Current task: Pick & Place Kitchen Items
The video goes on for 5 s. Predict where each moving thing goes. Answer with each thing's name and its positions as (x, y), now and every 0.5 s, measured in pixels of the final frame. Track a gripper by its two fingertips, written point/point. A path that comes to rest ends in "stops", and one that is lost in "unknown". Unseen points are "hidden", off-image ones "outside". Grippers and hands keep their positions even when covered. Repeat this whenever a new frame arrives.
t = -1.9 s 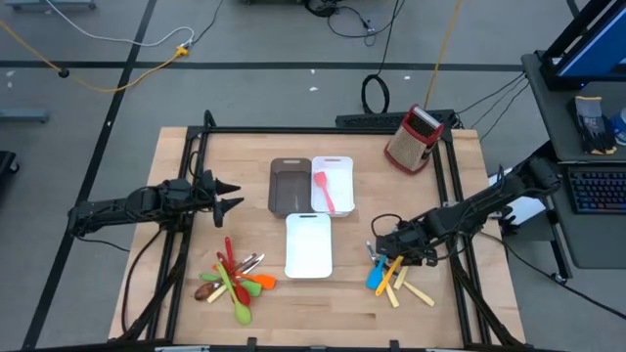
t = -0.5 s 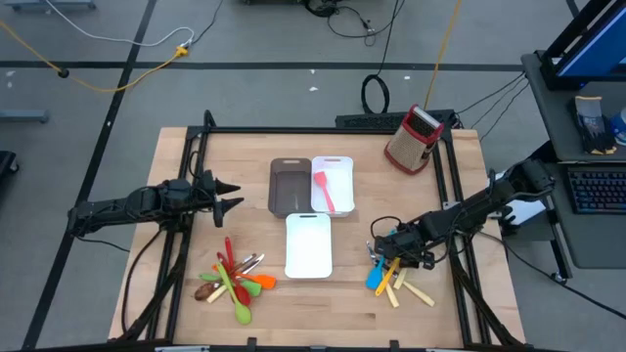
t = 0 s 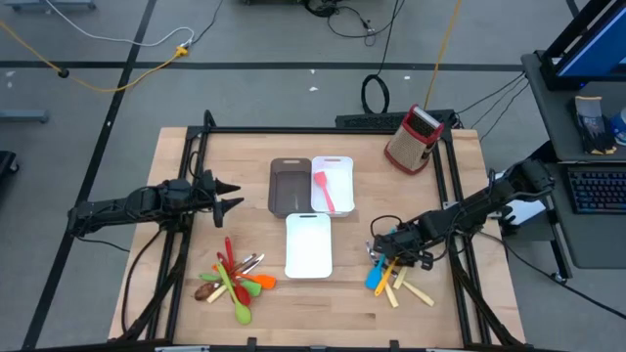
yellow spatula: (392, 266) (388, 265) (387, 260) (387, 260) (372, 248) (353, 223) (345, 200) (337, 189) (328, 191) (322, 193) (322, 193)
robot's right gripper: (389, 259)/(393, 261) (388, 259)/(390, 260) (388, 257)/(389, 258) (388, 258)/(389, 258) (369, 246)/(370, 247) (353, 218)/(353, 219) (345, 193)/(345, 194) (337, 186)/(337, 186) (323, 184)/(323, 185) stops

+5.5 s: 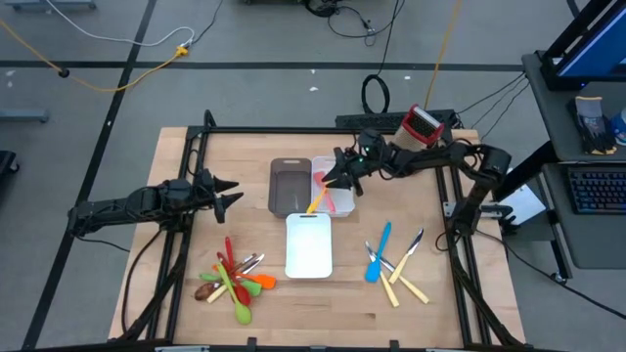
robot's left gripper: (239, 184)/(243, 193) (239, 185)/(243, 194) (240, 186)/(243, 195) (244, 198)/(244, 208) (243, 204)/(242, 215) (249, 213)/(249, 225) (240, 228)/(242, 241) (223, 248)/(230, 259) (203, 271)/(216, 274) (210, 267)/(223, 267) (209, 274)/(222, 274)
robot's right gripper: (322, 181)/(325, 186) (320, 180)/(322, 184) (320, 190)/(321, 191) (323, 198)/(323, 198) (343, 203)/(343, 202) (366, 204)/(366, 201) (373, 210)/(372, 206) (377, 212)/(376, 207) stops

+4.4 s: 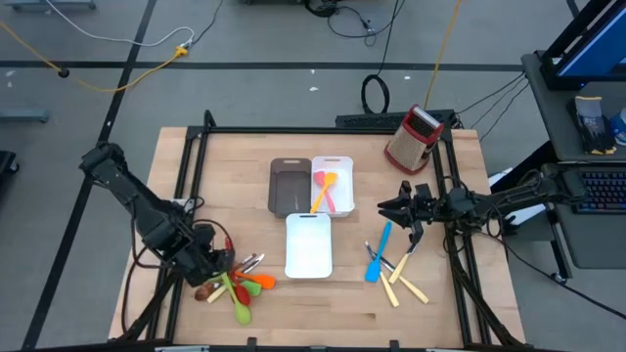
robot's left gripper: (211, 266)/(223, 267) (211, 271)/(224, 271) (210, 273)/(224, 272) (212, 275)/(231, 274) (213, 282)/(231, 280) (214, 280)/(233, 279) (216, 276)/(234, 274) (220, 273)/(234, 271) (223, 272)/(230, 271) stops

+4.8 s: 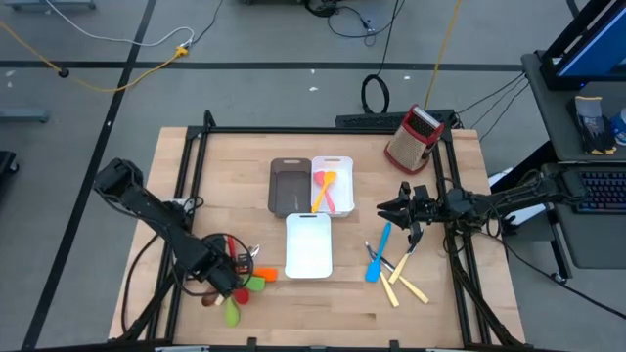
lime green spoon: (228, 296) (226, 294) (225, 291) (224, 291) (223, 289) (243, 274) (259, 235) (259, 193) (263, 179) (273, 184) (283, 190)
robot's left gripper: (222, 271)/(228, 270) (220, 270)/(226, 269) (217, 270)/(223, 269) (216, 273)/(223, 273) (217, 276)/(223, 276) (233, 263)/(238, 262) (247, 228)/(251, 227) (248, 184)/(252, 185) (264, 175)/(270, 177) (276, 174)/(282, 175) (279, 172)/(285, 173)

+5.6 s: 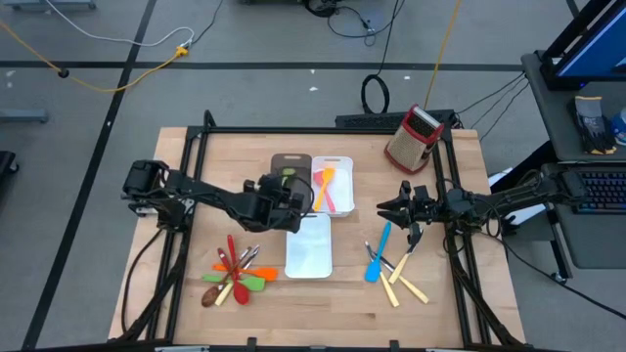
robot's left gripper: (281, 177)/(287, 179) (278, 181)/(291, 186) (275, 218)/(284, 227) (246, 258)/(256, 267) (232, 270)/(243, 279) (231, 267)/(227, 285) (243, 261)/(229, 269) (244, 255)/(230, 255) (250, 266)/(236, 266) stops

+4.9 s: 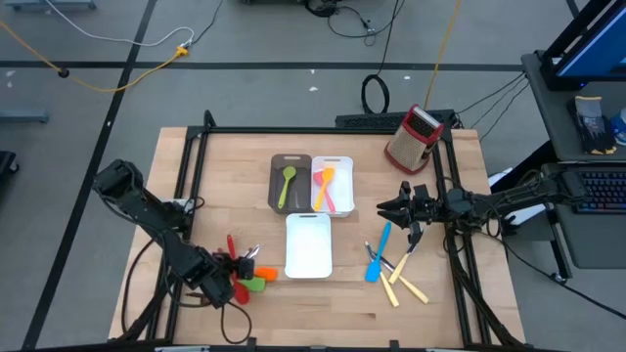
robot's left gripper: (248, 264)/(234, 262) (246, 268)/(232, 265) (245, 272)/(230, 269) (240, 273)/(231, 272) (244, 265)/(241, 264) (244, 250)/(241, 251) (242, 243)/(241, 251) (231, 253)/(229, 266) (238, 251)/(231, 263) (243, 243)/(233, 243) (247, 256)/(238, 254)

